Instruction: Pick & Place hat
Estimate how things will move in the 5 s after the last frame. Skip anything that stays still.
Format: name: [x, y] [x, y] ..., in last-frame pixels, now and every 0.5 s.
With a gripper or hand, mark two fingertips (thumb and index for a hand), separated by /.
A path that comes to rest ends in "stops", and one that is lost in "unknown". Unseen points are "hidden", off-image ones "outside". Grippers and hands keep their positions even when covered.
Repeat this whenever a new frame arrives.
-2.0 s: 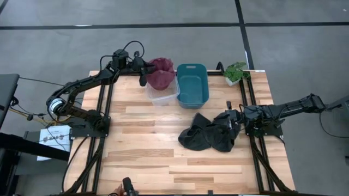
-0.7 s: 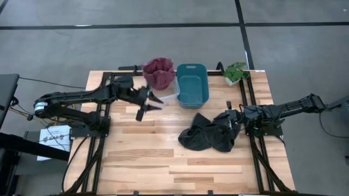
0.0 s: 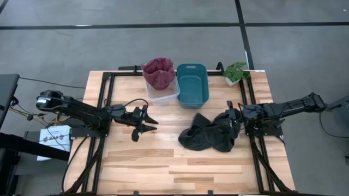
black cap: [221, 133] [221, 133] [221, 133] [221, 133] [221, 134] [222, 133] [221, 129] [213, 124] [209, 113] [202, 93] [196, 77]
robot's left gripper: [158, 124]/[157, 129] [156, 130]/[155, 135] stops
robot's right gripper: [215, 123]/[215, 119] [215, 127]/[215, 123] [218, 145]/[217, 142] [219, 149]/[219, 144] [216, 154]/[216, 145] [217, 149]/[217, 146] [221, 141]/[221, 140] [220, 129]/[220, 129] [214, 113]/[214, 113] [209, 86]/[209, 86] [200, 70]/[200, 70]

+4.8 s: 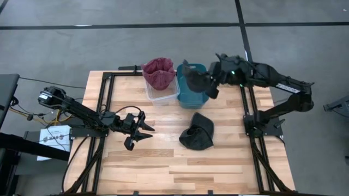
black cap: [197, 79] [194, 76] [190, 75] [189, 73] [190, 74] stops
hand on the right: outside outside outside [215, 194]/[214, 189] [218, 194]/[217, 185] [221, 192]/[220, 182] [223, 192]/[222, 181] [224, 194]/[222, 181] outside outside outside
robot's right gripper: [203, 74]/[203, 74] [195, 69]/[195, 68] [192, 71]/[192, 71] [188, 67]/[188, 67] [190, 66]/[190, 65] [192, 64]/[193, 61] [193, 64]/[195, 58] [194, 67]/[196, 61] [199, 82]/[199, 77] [201, 95]/[200, 90] [208, 111]/[208, 106]

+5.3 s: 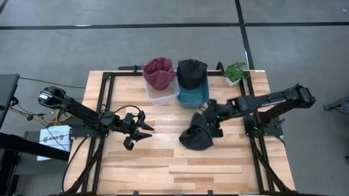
robot's left gripper: [154, 131]/[152, 136] [154, 131]/[152, 136] [156, 130]/[154, 135] [154, 137]/[152, 142] [154, 137]/[152, 142] [155, 136]/[152, 141] [156, 128]/[155, 133] [156, 128]/[155, 133] [156, 129]/[155, 134] [158, 125]/[158, 130] [158, 125]/[158, 129]
robot's right gripper: [204, 124]/[203, 119] [202, 137]/[201, 132] [201, 140]/[200, 135] [205, 142]/[203, 138] [211, 148]/[209, 143] [211, 144]/[209, 139] [216, 142]/[215, 137] [214, 136]/[214, 131] stops

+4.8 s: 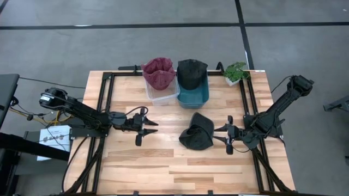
robot's right gripper: [213, 136]/[213, 131] [212, 137]/[212, 132] [211, 138]/[211, 133] [210, 140]/[210, 134] [209, 139]/[209, 134] [209, 143]/[208, 138] [211, 147]/[210, 142] [209, 153]/[208, 148] [210, 152]/[209, 147] [206, 154]/[206, 150] [203, 154]/[202, 150]

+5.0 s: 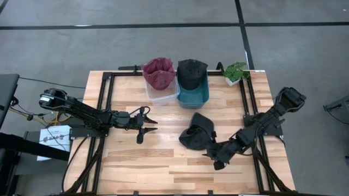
robot's right gripper: [203, 154]/[202, 150] [201, 154]/[200, 149] [198, 151]/[196, 143] [196, 150]/[195, 143] [195, 148]/[194, 146] [193, 145]/[193, 145] [191, 146]/[191, 146] [192, 146]/[192, 146] [194, 143]/[194, 143] [199, 137]/[199, 137] [201, 131]/[201, 131]

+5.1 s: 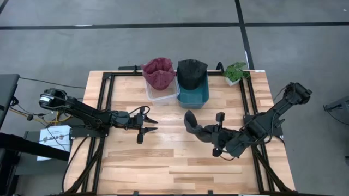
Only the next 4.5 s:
black cap: [198, 128] [199, 119] [197, 105] [195, 91] [193, 82] [190, 82] [189, 84] [191, 84] [190, 80] [191, 78]
robot's right gripper: [201, 129]/[201, 129] [202, 117]/[202, 117] [199, 101]/[199, 101] [196, 80]/[196, 80] [191, 73]/[191, 73] [185, 76]/[185, 76] [190, 77]/[190, 77] [187, 76]/[187, 76] [190, 72]/[190, 72] [195, 68]/[195, 68]

